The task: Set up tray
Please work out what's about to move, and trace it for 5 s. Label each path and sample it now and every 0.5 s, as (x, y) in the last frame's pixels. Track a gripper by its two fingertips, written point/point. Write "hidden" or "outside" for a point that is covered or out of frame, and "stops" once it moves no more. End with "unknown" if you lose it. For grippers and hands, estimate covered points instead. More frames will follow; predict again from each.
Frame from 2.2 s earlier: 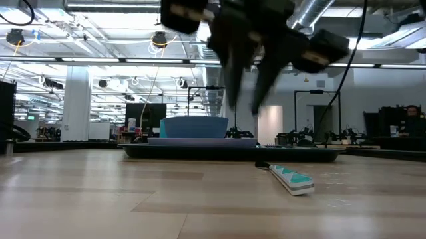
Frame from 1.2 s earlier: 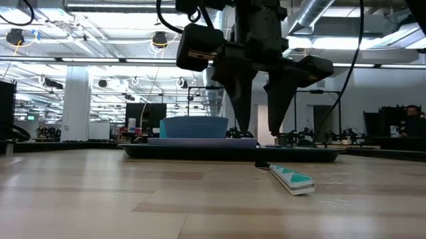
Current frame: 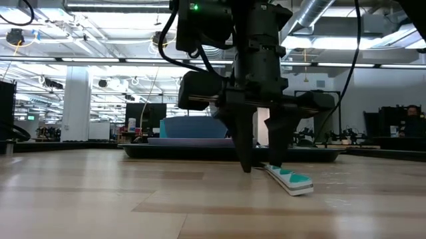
utensil with teal and white handle: (283, 178) (280, 178) (298, 159) (341, 94) (296, 86) (280, 104) (285, 134) (291, 148) (292, 151) hidden hidden
robot's right gripper: (256, 181)/(280, 180) (259, 184)/(264, 184) (252, 155)/(254, 155) (302, 101)/(304, 100) (264, 82)/(265, 82) (268, 96)/(268, 95) (281, 137)/(282, 137) (292, 152)/(293, 152) (289, 153)/(294, 153) (287, 141)/(294, 141) (267, 62)/(272, 65)

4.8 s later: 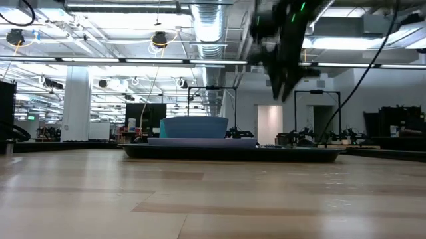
robot's left gripper: outside (111, 29)/(107, 22) (114, 62)/(110, 54) (107, 58)/(100, 49) (106, 58)/(99, 49) (105, 57)/(97, 49) (102, 56)/(93, 47) stops
robot's right gripper: (276, 102)/(282, 104) (273, 6)/(275, 9) outside (317, 19)/(317, 19) (320, 86)/(320, 86) outside (367, 48)/(367, 48) (361, 61)/(360, 62) stops

